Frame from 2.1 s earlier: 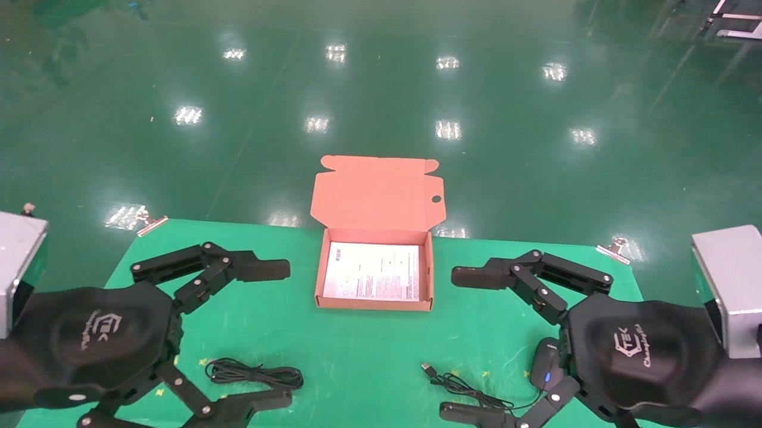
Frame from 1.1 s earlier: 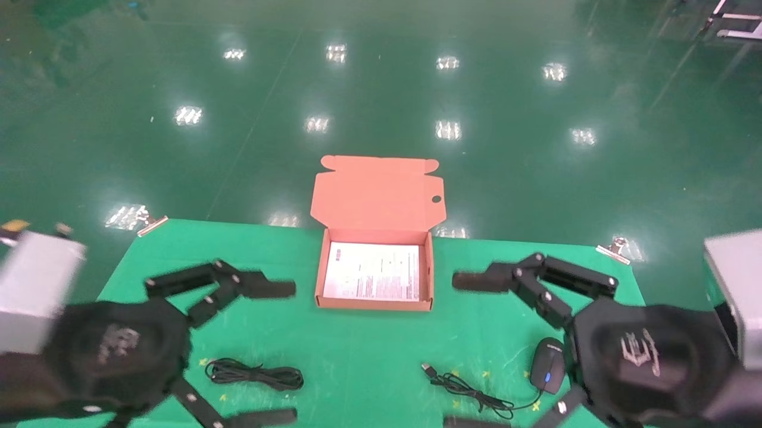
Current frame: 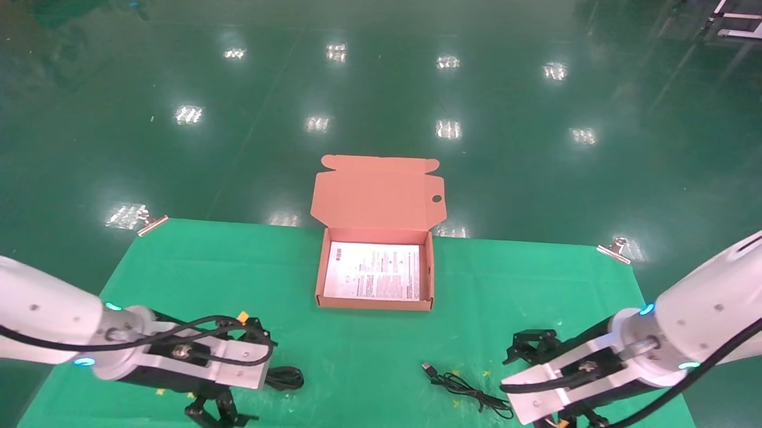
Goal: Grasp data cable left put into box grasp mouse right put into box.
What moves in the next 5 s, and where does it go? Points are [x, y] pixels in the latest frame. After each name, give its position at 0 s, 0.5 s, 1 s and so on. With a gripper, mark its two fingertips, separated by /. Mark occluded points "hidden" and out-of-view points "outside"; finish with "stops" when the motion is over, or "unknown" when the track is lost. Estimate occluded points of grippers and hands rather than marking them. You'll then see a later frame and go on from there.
coiled black data cable: [254, 374] [254, 374] [254, 374] [254, 374] [254, 374] [254, 374] [254, 374] [256, 373] [254, 360] [247, 284] [255, 187]
black wired mouse: [547, 365] [547, 365] [547, 365] [547, 365] [547, 365] [547, 365] [547, 365] [547, 365] [547, 361] [516, 291] [449, 176]
robot's left gripper: [253, 421]/[271, 362] [250, 402]/[257, 351] [253, 404]/[254, 357] [254, 403]/[254, 357] [254, 403]/[254, 358] [256, 398]/[256, 363] [258, 390]/[258, 372] [258, 385]/[258, 378] [252, 373]/[252, 367] [246, 296]/[246, 290] [255, 200]/[254, 194]
robot's right gripper: outside/[509, 376] [521, 411]/[504, 358] [504, 408]/[496, 358] [484, 415]/[479, 366] [483, 420]/[478, 373] [481, 415]/[477, 377] [478, 405]/[476, 386] [477, 398]/[476, 393] [487, 376]/[487, 373] [512, 263]/[512, 260] [472, 117]/[472, 115]

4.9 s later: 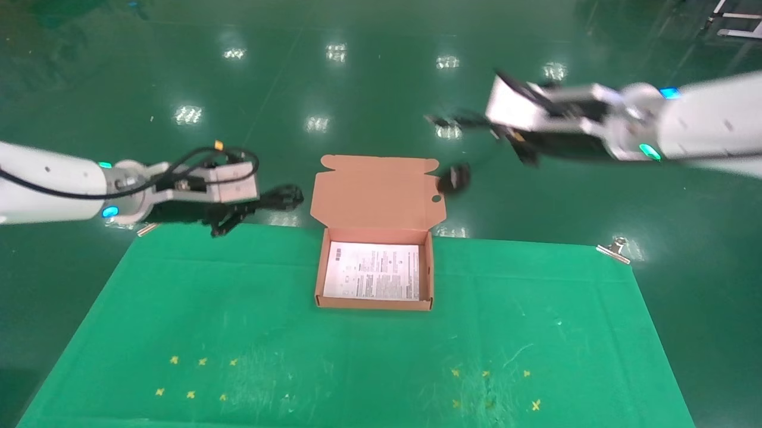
coiled black data cable: [254, 202] [263, 127] [263, 99] [227, 117] [190, 134] [192, 134] [192, 134] [193, 135] [197, 138] [260, 177] [332, 227]
black wired mouse: [455, 178] [427, 166] [371, 131] [368, 172] [364, 213] [357, 263] [360, 275] [362, 279] stops
robot's left gripper: [252, 218]/[252, 212] [261, 143]/[259, 137] [257, 112]/[256, 105] [223, 128]/[221, 121] [186, 145]/[184, 138] [184, 145]/[182, 139] [184, 146]/[182, 139] [184, 146]/[182, 139] [189, 150]/[187, 144] [254, 182]/[253, 176] [338, 232]/[338, 226]
robot's right gripper: [487, 142]/[487, 140] [411, 65]/[412, 63] [367, 54]/[368, 51] [357, 99]/[358, 96] [347, 150]/[348, 148] [355, 204]/[355, 202] [380, 242]/[381, 240] [372, 247]/[373, 245] [371, 254]/[372, 252] [397, 242]/[401, 232] [463, 237]/[475, 207]

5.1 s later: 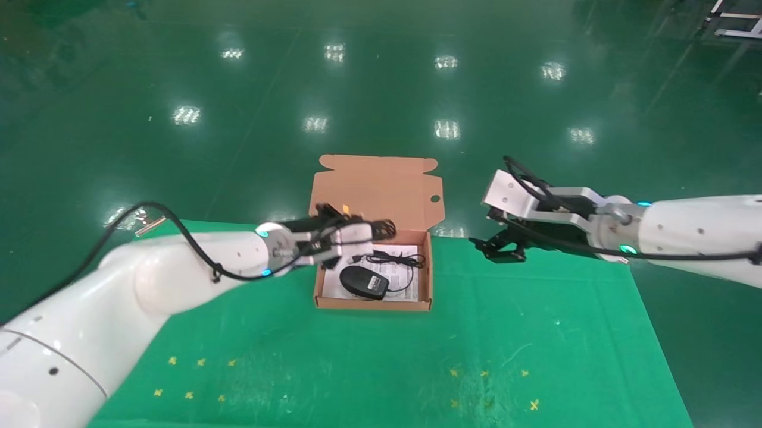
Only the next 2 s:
coiled black data cable: [346, 237] [380, 260] [370, 272] stops
robot's left gripper: [349, 241]/[349, 235] [373, 263]/[373, 257] [370, 246]/[370, 234] [362, 210]/[354, 181] [361, 243]/[344, 204]
robot's right gripper: [474, 240]/[487, 206] [499, 249]/[517, 203] [502, 233]/[520, 185] [521, 207]/[531, 154] [492, 259]/[502, 206]

